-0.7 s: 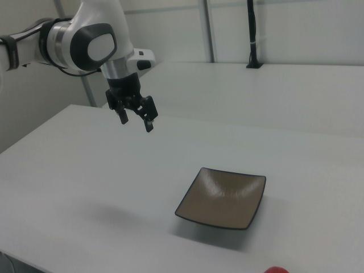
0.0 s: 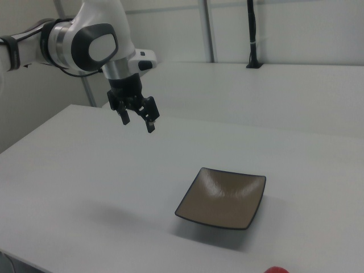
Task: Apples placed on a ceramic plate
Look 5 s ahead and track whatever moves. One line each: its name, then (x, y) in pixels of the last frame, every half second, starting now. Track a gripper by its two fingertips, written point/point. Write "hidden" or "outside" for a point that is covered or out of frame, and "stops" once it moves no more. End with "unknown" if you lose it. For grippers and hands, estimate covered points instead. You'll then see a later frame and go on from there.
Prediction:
red apple: (277, 272) (277, 272) (277, 272) (277, 272) (277, 272) (277, 272) (279, 272) (280, 272) (281, 272) (281, 272) (277, 248)
gripper: (151, 131)/(128, 124) (160, 131)/(138, 123) (191, 153)/(166, 144) (236, 186)/(208, 175) (276, 241)/(243, 226) (290, 270)/(256, 252) outside/(264, 268) outside outside outside (304, 272)/(279, 261)

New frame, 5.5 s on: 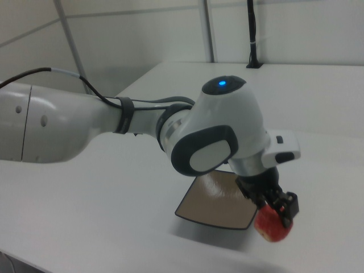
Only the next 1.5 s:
red apple: (274, 224) (253, 210) (233, 196) (228, 195)
gripper: (288, 225)/(266, 214) (249, 181)/(232, 172) (244, 190)/(222, 179) (246, 183)/(224, 172)

